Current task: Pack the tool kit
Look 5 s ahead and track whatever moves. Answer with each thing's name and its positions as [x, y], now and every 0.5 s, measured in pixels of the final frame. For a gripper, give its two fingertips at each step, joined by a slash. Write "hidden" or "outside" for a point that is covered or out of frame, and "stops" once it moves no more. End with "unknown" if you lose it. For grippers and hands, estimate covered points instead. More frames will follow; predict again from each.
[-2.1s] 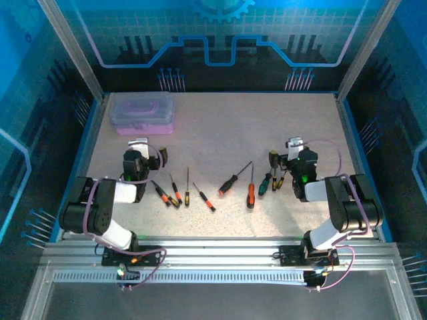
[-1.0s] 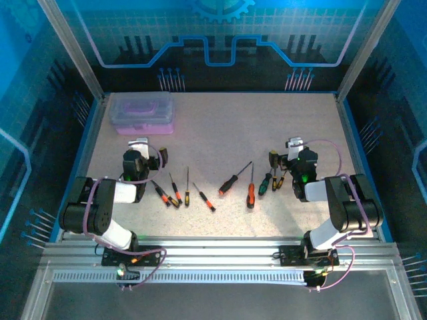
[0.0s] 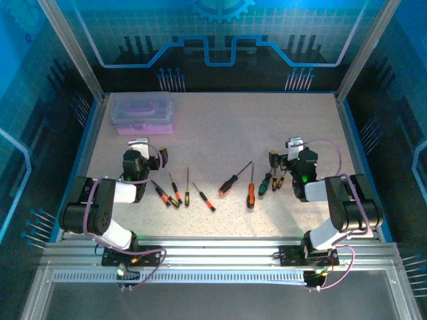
purple toolbox with clear lid: [142, 113] [142, 113] [142, 113] [142, 113] [142, 113] [142, 113] [145, 114] [187, 120] [203, 125] [210, 128] [215, 131]
robot's left gripper: [140, 149]/[162, 148] [125, 119]/[150, 115] [106, 110]/[126, 94] [108, 103]/[128, 90] [101, 111]/[121, 100] [98, 112]/[118, 101] [111, 117]/[127, 108] [156, 132]/[169, 121] [184, 142]/[200, 132] [187, 98]/[205, 94] [188, 111]/[205, 109]
robot's right gripper: [274, 151]/[296, 147] [274, 117]/[300, 115] [274, 128]/[293, 134] [262, 141]/[282, 146] [258, 147]/[279, 150] [255, 148]/[277, 150] [254, 149]/[275, 151] [255, 148]/[277, 149] [260, 152]/[282, 154] [255, 144]/[262, 145] [241, 139]/[245, 140]

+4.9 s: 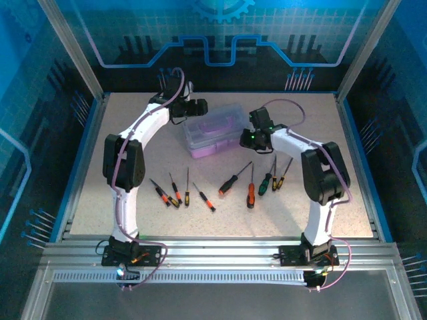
purple toolbox with clear lid: [216, 131] [212, 131] [211, 132] [213, 135] [207, 136] [205, 137] [205, 137] [206, 137] [207, 138] [204, 136] [201, 134]
robot's left gripper: [186, 111]/[204, 109] [189, 123]/[204, 122] [194, 137]/[210, 135] [195, 117]/[214, 116] [191, 129]/[211, 128] [185, 131]/[203, 130] [186, 134]/[205, 134] [186, 134]/[207, 134] [188, 132]/[210, 132] [190, 135]/[210, 135] [185, 134]/[199, 130]
robot's right gripper: [243, 142]/[247, 143] [234, 127]/[243, 130] [233, 126]/[242, 130] [231, 129]/[241, 134] [227, 149]/[237, 152] [232, 145]/[243, 148] [231, 136]/[241, 141] [230, 134]/[240, 141] [229, 133]/[238, 141] [228, 133]/[237, 141] [225, 135]/[232, 143]

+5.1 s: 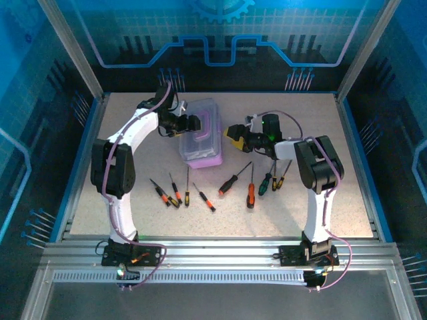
purple toolbox with clear lid: [201, 133] [201, 133] [201, 134] [203, 134] [205, 133] [204, 133] [204, 132] [209, 131] [223, 129] stops
robot's left gripper: [184, 133]/[199, 129] [185, 133]/[199, 130] [185, 133]/[200, 130] [184, 133]/[201, 132] [187, 131]/[203, 130] [188, 129]/[204, 129] [187, 127]/[203, 128] [192, 128]/[208, 126] [206, 127]/[220, 123] stops
robot's right gripper: [224, 134]/[231, 142] [218, 131]/[223, 139] [218, 130]/[221, 138] [220, 129]/[222, 139] [226, 128]/[226, 138] [232, 125]/[232, 135] [243, 120]/[244, 129] [246, 127]/[253, 135] [239, 128]/[245, 135] [237, 127]/[242, 134] [234, 122]/[237, 128]

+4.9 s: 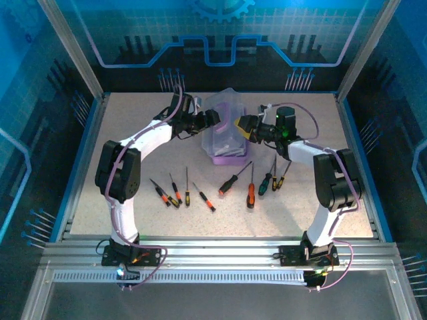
robot's left gripper: [206, 127]/[219, 121] [195, 124]/[210, 115] [189, 133]/[201, 122] [192, 133]/[200, 121] [179, 134]/[184, 120] [177, 134]/[181, 120] [174, 135]/[180, 120] [162, 109]/[182, 98] [183, 115]/[208, 116] [185, 117]/[210, 121] [188, 127]/[209, 130]
robot's right gripper: [235, 123]/[238, 129] [228, 121]/[232, 127] [219, 122]/[225, 126] [210, 113]/[218, 117] [200, 109]/[208, 112] [193, 111]/[202, 114] [198, 111]/[209, 114] [216, 106]/[228, 109] [247, 136]/[260, 143] [248, 138]/[260, 144] [243, 139]/[253, 144]

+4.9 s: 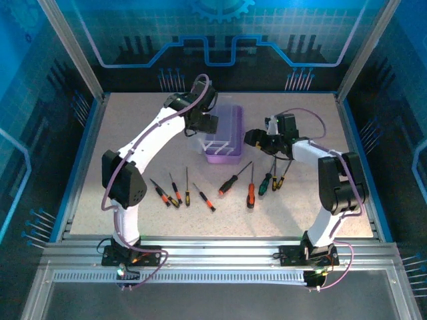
purple toolbox with clear lid: [218, 125] [216, 125] [214, 125] [212, 126] [209, 128] [209, 130] stops
robot's left gripper: [187, 123]/[210, 127] [189, 126]/[206, 129] [185, 128]/[200, 128] [175, 138]/[188, 133] [167, 144]/[177, 135] [161, 152]/[173, 141] [149, 157]/[163, 143] [137, 142]/[153, 127] [151, 121]/[160, 105] [182, 130]/[194, 118] [197, 139]/[210, 131]
robot's right gripper: [244, 139]/[255, 145] [241, 139]/[251, 144] [238, 139]/[246, 143] [240, 141]/[245, 143] [240, 141]/[245, 143] [240, 145]/[246, 147] [235, 140]/[246, 142] [238, 132]/[251, 134] [255, 158]/[270, 159] [255, 168]/[266, 168] [252, 190]/[262, 190]

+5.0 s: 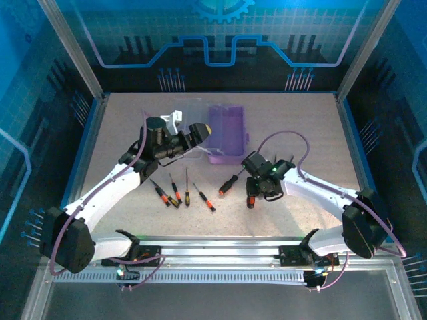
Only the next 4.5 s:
large orange-handled screwdriver: [251, 189] [250, 189] [249, 189] [249, 178] [249, 161] [246, 145] [235, 133] [230, 129] [230, 131] [230, 134]
robot's left gripper: [196, 139]/[210, 130] [195, 147]/[210, 136] [194, 131]/[212, 122] [193, 135]/[212, 127] [183, 130]/[203, 124] [165, 127]/[186, 118] [159, 131]/[177, 118] [164, 132]/[181, 119] stops
robot's right gripper: [252, 190]/[262, 190] [246, 195]/[256, 195] [245, 196]/[253, 197] [248, 192]/[254, 192] [246, 177]/[252, 177] [245, 155]/[251, 155] [230, 143]/[236, 143] [227, 136]/[232, 136] [227, 142]/[232, 142] [225, 140]/[233, 141]

